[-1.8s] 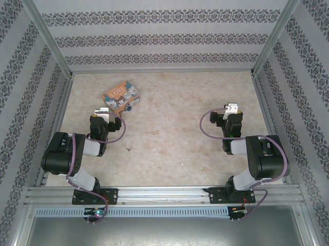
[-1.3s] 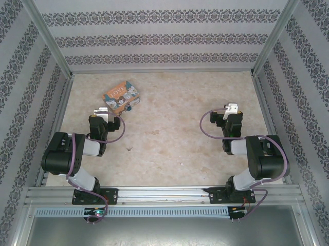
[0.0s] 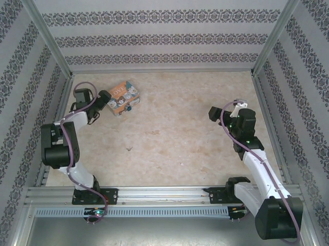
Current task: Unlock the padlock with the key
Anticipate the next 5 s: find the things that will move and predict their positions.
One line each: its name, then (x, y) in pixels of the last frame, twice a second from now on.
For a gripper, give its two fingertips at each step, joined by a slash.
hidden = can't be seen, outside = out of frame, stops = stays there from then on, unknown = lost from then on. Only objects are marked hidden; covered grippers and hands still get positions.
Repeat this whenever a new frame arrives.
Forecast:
orange LOVE tin box: (121, 97) (122, 97) (127, 97) (144, 104) (160, 111) stops
small blue padlock: (129, 108) (129, 108) (134, 109) (145, 116) (157, 124) (158, 125) (158, 125) hidden hidden hidden (158, 125)
robot's left gripper: (98, 108)/(108, 96) (107, 107)/(114, 96) (112, 105)/(118, 98) (128, 105)/(134, 101) (145, 107)/(151, 106) (145, 107)/(153, 106) (120, 104)/(128, 100) (94, 117)/(104, 108) (84, 132)/(90, 119) (86, 133)/(91, 121) (86, 134)/(91, 121)
robot's right gripper: (213, 108)/(229, 112) (213, 109)/(229, 114) (212, 108)/(228, 113) (210, 109)/(225, 114) (210, 108)/(225, 113) (208, 110)/(223, 114) (190, 112)/(203, 112) (151, 127)/(161, 123) (129, 143)/(135, 138) (125, 150)/(129, 145) (127, 150)/(130, 146)

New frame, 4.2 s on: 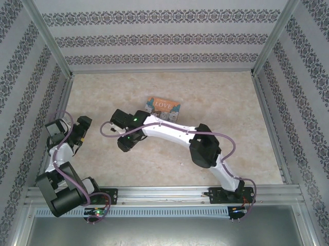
small silver key: (129, 149) hidden hidden hidden hidden hidden (145, 97) stops
robot's left gripper: (85, 133)/(90, 120) (86, 134)/(91, 121) (86, 134)/(91, 121) (86, 134)/(91, 121) (88, 131)/(92, 119) (103, 119)/(104, 108) (128, 104)/(124, 92) (148, 99)/(141, 88) (150, 96)/(143, 86) (148, 94)/(144, 88) (147, 93)/(145, 91)
robot's right gripper: (125, 147)/(130, 142) (126, 150)/(130, 146) (127, 149)/(130, 146) (128, 150)/(130, 148) (135, 144)/(135, 144) (136, 122)/(136, 122) (147, 98)/(147, 98) stops

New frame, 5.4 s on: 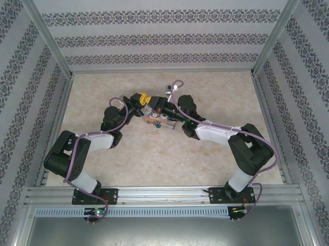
small silver key: (144, 100) (142, 98) (140, 95) (141, 95) hidden hidden hidden (136, 116) (143, 121) (151, 126) (156, 128)
robot's left gripper: (145, 94)/(145, 94) (139, 87)/(139, 87) (143, 87)/(143, 87) (143, 88)/(143, 88) (142, 88)/(142, 88) (132, 86)/(134, 85) (126, 96)/(132, 96) (126, 113)/(135, 113) (130, 122)/(140, 123) (140, 124)/(151, 127) (146, 127)/(156, 130)
robot's right gripper: (147, 99)/(147, 99) (156, 96)/(157, 98) (150, 94)/(151, 95) (139, 100)/(141, 100) (139, 99)/(139, 99) (146, 103)/(146, 103) (157, 116)/(157, 116) (168, 118)/(168, 118) (166, 117)/(166, 117) (163, 114)/(163, 114) (163, 115)/(163, 115)

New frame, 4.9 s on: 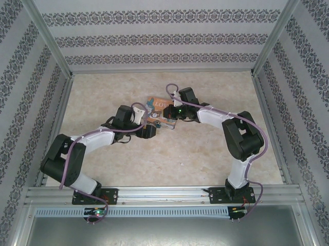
robot's left gripper: (146, 128)/(156, 131) (147, 125)/(157, 128) (147, 126)/(156, 128) (148, 126)/(156, 128) (149, 127)/(156, 129) (149, 127)/(156, 128) (151, 127)/(157, 129) (152, 127)/(158, 129) (153, 127)/(159, 128) (156, 127)/(159, 128) (157, 125)/(160, 126)
robot's right gripper: (163, 115)/(163, 115) (159, 117)/(159, 117) (159, 118)/(159, 118) (159, 118)/(159, 118) (159, 118)/(159, 118) (159, 118)/(159, 118) (159, 118)/(159, 118) (159, 118)/(159, 118) (159, 118)/(159, 118) (161, 120)/(161, 120) (170, 118)/(170, 118)

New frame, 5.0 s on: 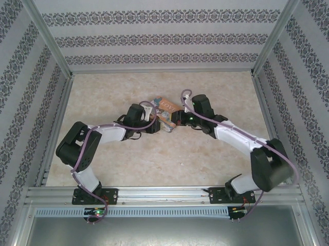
robot's left gripper: (157, 126)/(160, 126) (160, 123)/(163, 123) (161, 124)/(164, 123) (161, 124)/(164, 123) (161, 124)/(164, 123) (162, 124)/(164, 123) (162, 124)/(164, 123) (161, 124)/(164, 123) (162, 124)/(164, 123) (161, 123)/(164, 122) (161, 120)/(163, 119)
robot's right gripper: (170, 117)/(170, 117) (176, 131)/(176, 131) (172, 136)/(172, 136) (171, 134)/(171, 134) (168, 132)/(168, 132) (167, 130)/(167, 130) (167, 129)/(167, 129) (167, 129)/(167, 129) (166, 128)/(166, 128) (166, 126)/(166, 126) (166, 123)/(166, 123)

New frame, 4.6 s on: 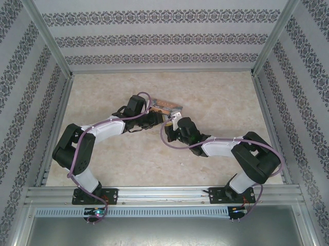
small blue padlock: (161, 115) (161, 114) (161, 113) (161, 113) (161, 114) (162, 120) (162, 124) (162, 125) stops
robot's left gripper: (161, 122)/(164, 121) (160, 120)/(163, 119) (160, 120)/(163, 118) (159, 118)/(161, 116) (160, 120)/(162, 119) (162, 127)/(166, 124) (160, 128)/(166, 125) (149, 124)/(157, 120) (147, 124)/(154, 119) (151, 127)/(156, 120) (154, 128)/(158, 122)
robot's right gripper: (166, 126)/(166, 126) (165, 123)/(165, 123) (164, 122)/(164, 122) (162, 119)/(162, 119) (163, 123)/(163, 123) (165, 127)/(165, 127) (165, 130)/(165, 130) (165, 130)/(165, 130) (163, 131)/(163, 131) stops

